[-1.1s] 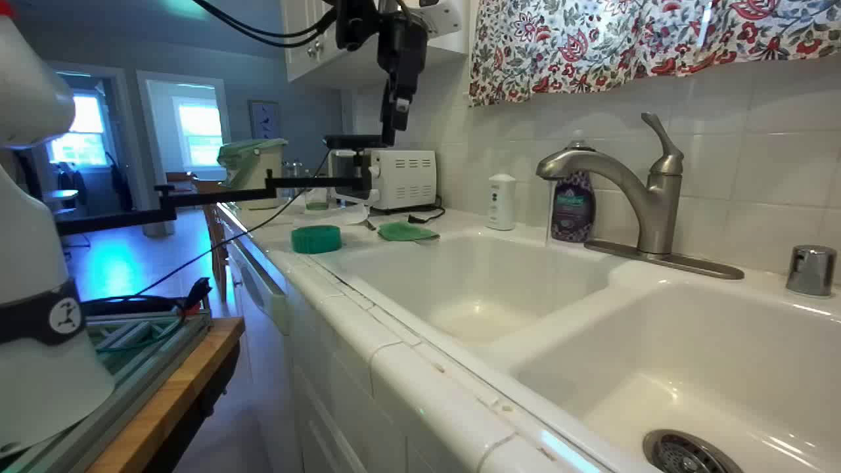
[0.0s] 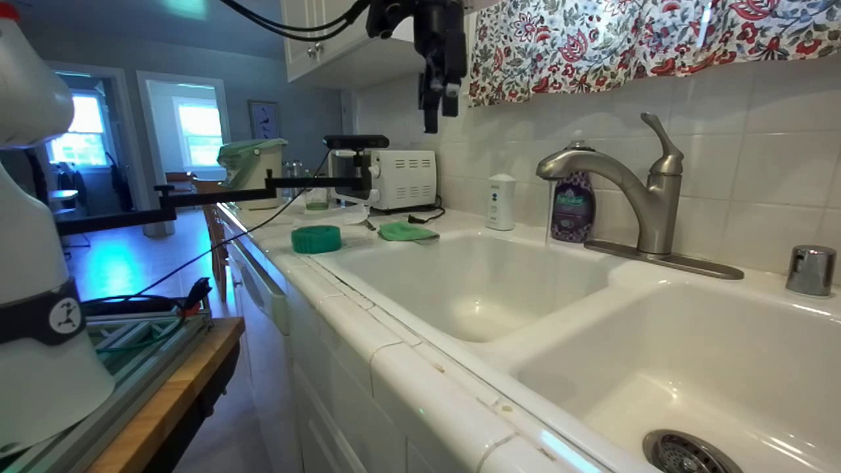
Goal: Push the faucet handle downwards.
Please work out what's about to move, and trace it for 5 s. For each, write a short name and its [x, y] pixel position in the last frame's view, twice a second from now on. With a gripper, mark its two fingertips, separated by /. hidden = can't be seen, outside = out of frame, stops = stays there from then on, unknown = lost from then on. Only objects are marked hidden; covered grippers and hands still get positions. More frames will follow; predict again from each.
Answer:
gripper: [449, 116]/[431, 133] [517, 92]/[489, 110] [571, 82]/[537, 101] [594, 77]/[556, 96] [622, 73]/[576, 96] [642, 88]/[589, 115] [667, 66]/[614, 105] [673, 71]/[622, 110] [678, 69]/[628, 109] [659, 90]/[612, 126] [656, 96]/[610, 132]

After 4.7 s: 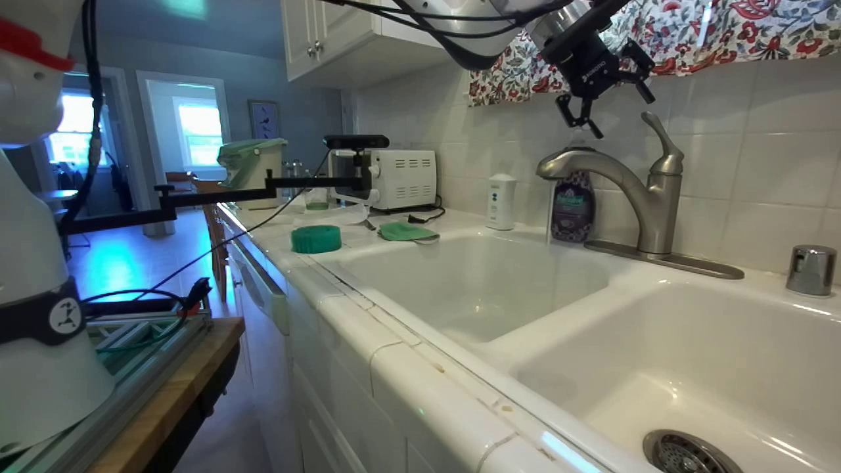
gripper: [650, 101]/[604, 136] [663, 92]/[617, 130] [671, 92]/[634, 126] [663, 99]/[631, 129] [658, 109]/[642, 125] [655, 113]/[647, 121] [654, 114]/[646, 122] [647, 118]/[639, 125] [639, 122]/[631, 130] [638, 123]/[630, 131] [588, 135]/[558, 154]

